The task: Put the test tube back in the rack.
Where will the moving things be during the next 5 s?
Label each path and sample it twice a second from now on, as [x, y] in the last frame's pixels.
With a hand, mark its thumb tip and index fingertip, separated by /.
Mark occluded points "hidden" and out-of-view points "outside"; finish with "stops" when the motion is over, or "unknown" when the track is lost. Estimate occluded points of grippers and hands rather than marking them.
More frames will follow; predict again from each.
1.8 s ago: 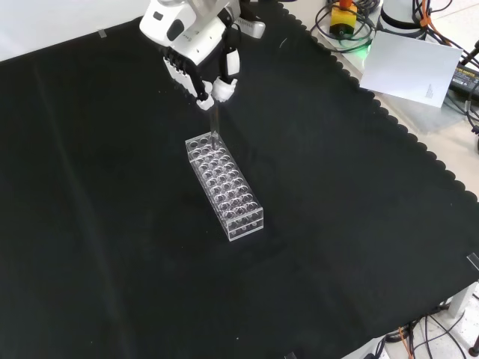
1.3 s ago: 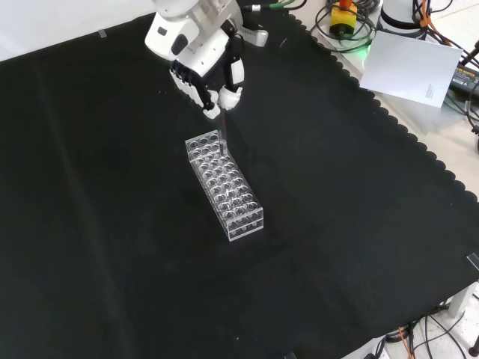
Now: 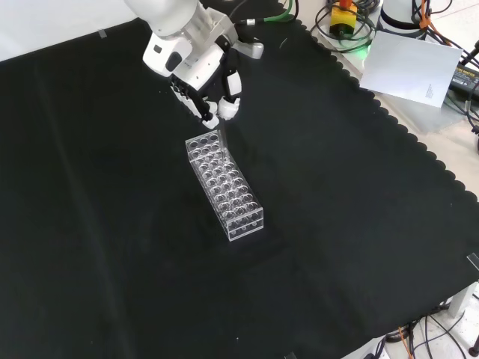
clear test tube: [222, 140] [222, 141] [222, 143] [220, 144] [219, 146] [209, 150] [209, 148] [208, 146] [208, 144] [215, 143] [219, 143]
white five-fingered robot hand: [225, 115]/[213, 125] [225, 117]/[213, 126] [223, 119]/[212, 128] [222, 120]/[210, 129] [220, 122]/[209, 131] [211, 126]/[198, 136] [212, 125]/[199, 135] [212, 124]/[199, 134] [213, 123]/[200, 132] [219, 122]/[207, 131] [223, 121]/[211, 131]

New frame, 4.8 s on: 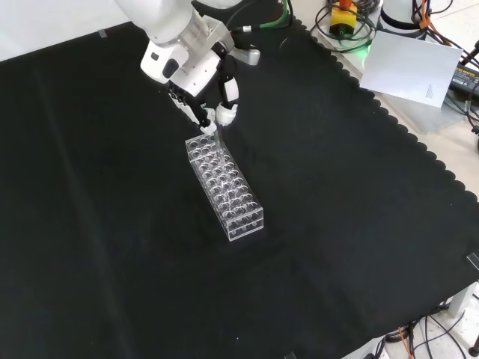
clear test tube: [219, 143] [219, 143] [219, 147] [219, 147] [219, 149] [219, 151] [219, 153] [220, 157] [219, 162] [220, 167] [225, 172]
white five-fingered robot hand: [223, 121]/[211, 131] [222, 122]/[210, 132] [223, 125]/[211, 135] [223, 127]/[211, 137] [223, 129]/[211, 139] [224, 131]/[212, 142] [226, 134]/[214, 145] [226, 138]/[215, 149] [225, 142]/[214, 154] [225, 148]/[214, 160] [230, 154]/[213, 167]

